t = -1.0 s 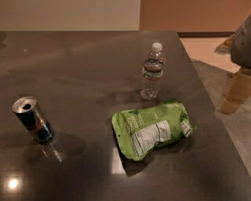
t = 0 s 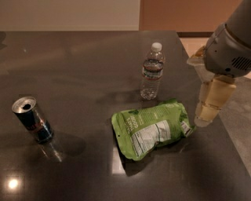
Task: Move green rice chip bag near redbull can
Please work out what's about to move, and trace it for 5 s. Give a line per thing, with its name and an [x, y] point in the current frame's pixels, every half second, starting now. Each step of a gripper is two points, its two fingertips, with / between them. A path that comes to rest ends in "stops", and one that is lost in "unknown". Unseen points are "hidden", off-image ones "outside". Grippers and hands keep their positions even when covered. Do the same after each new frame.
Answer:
green rice chip bag: [151, 129] [151, 129] [151, 129] [151, 129] [151, 129] [150, 129] [149, 128] [144, 126] [131, 123] [114, 127] [100, 132]
robot gripper: [189, 62]/[201, 124] [173, 73]/[189, 135] [164, 82]/[184, 144] [160, 86]/[182, 147] [159, 95]/[175, 141] [158, 105]/[168, 132] [159, 108]/[166, 128] [155, 108]/[160, 124] [143, 103]/[147, 121] [125, 108]/[129, 125] [111, 113]/[115, 130]

